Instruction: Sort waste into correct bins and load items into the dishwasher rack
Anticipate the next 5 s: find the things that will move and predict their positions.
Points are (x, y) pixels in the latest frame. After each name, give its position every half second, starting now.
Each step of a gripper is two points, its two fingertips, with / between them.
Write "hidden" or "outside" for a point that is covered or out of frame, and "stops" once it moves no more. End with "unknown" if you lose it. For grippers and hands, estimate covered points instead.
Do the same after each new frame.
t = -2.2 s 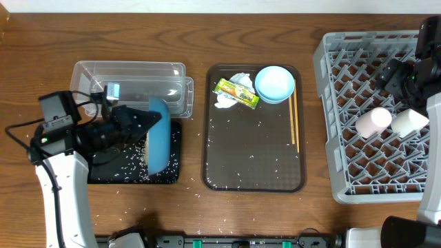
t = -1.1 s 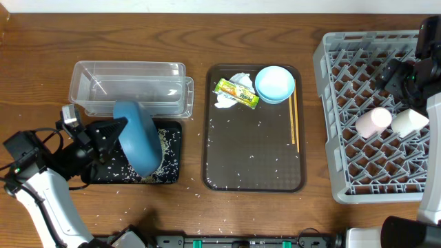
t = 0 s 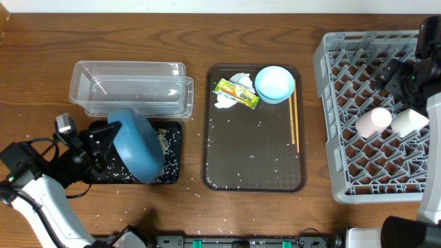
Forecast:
dark blue plate: (136, 145) (137, 146) (144, 137) (203, 143) (233, 150) (245, 151) (244, 145) (239, 146) stops
robot's left gripper: (119, 124)/(119, 123) (124, 128)/(123, 128) (140, 128)/(141, 128) (210, 135)/(210, 135) (263, 158)/(264, 158) (270, 159)/(271, 160) (275, 160)/(275, 160) (267, 162)/(269, 164) (263, 164)/(277, 174) (233, 122)/(262, 133) (215, 79)/(244, 83)

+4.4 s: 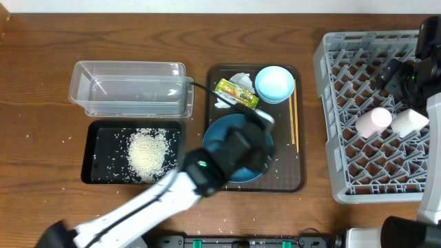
robot's left gripper: (247, 134)/(273, 147) (212, 84)/(241, 87) (219, 71)/(250, 74) (217, 79)/(247, 78) (218, 90)/(246, 77) (220, 96)/(245, 78) (218, 103)/(242, 84) (224, 101)/(243, 85) (227, 100)/(242, 87) stops

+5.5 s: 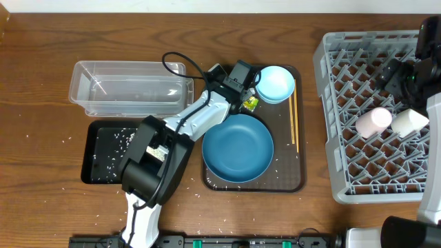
yellow-green snack wrapper: (236, 95) (236, 93) (235, 91) (196, 84) (160, 84) (150, 93) stops
robot's left gripper: (227, 99)/(240, 89) (232, 95)/(235, 93) (234, 84)/(234, 84) (190, 71)/(190, 71) (145, 79)/(146, 78) (136, 93)/(147, 68) (183, 85)/(206, 69) (203, 81)/(231, 77) (224, 82)/(250, 89) (224, 93)/(246, 100) (237, 92)/(238, 93)

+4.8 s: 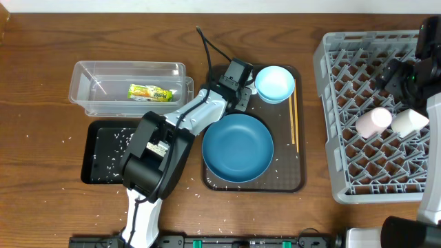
crumpled white napkin: (236, 90) (235, 85) (208, 54) hidden (148, 93) (156, 94) stops
robot's left gripper: (232, 92)/(241, 95) (237, 82)/(237, 82) (195, 46)/(196, 46) (136, 75)/(137, 74) (128, 89)/(140, 62) (93, 79)/(111, 48) (35, 143)/(49, 108) stops
robot's right gripper: (388, 85)/(429, 107) (388, 85)/(429, 107) (388, 85)/(429, 107) (388, 85)/(429, 107) (388, 85)/(429, 107) (388, 85)/(429, 107) (388, 85)/(429, 107) (388, 83)/(429, 105) (338, 72)/(367, 93) (294, 91)/(324, 95) (286, 110)/(306, 111)

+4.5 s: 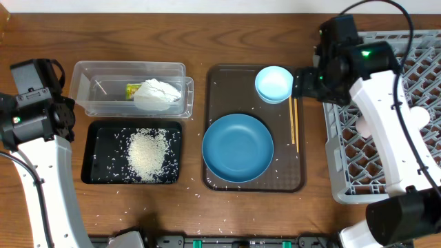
light blue bowl: (274, 85) (274, 84) (274, 84) (274, 83) (274, 83) (274, 83) (267, 83) (259, 84) (256, 84) stops
robot's right gripper: (294, 91)/(324, 95) (286, 110)/(306, 111) (282, 106)/(297, 105) (274, 108)/(281, 107) (298, 69)/(298, 69) (306, 73)/(306, 73) (291, 81)/(291, 81) (281, 90)/(283, 90) (282, 93)/(297, 93) (283, 97)/(293, 97) (283, 98)/(294, 98)

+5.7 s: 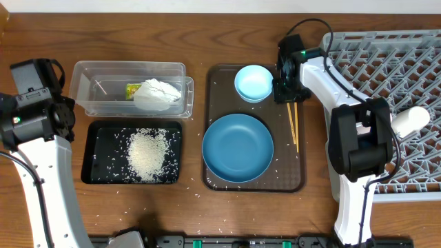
wooden chopstick: (289, 108) (288, 110) (301, 101) (323, 85) (345, 69) (336, 95) (338, 100) (338, 100) (338, 100) hidden hidden
robot's right gripper: (280, 101)/(290, 100) (287, 104)/(288, 104) (296, 83)/(296, 83) (352, 66)/(352, 66) (344, 66)/(344, 66) (335, 72)/(347, 71) (321, 75)/(335, 76) (286, 76)/(306, 76) (286, 98)/(299, 98) (286, 105)/(299, 105) (286, 107)/(299, 107)

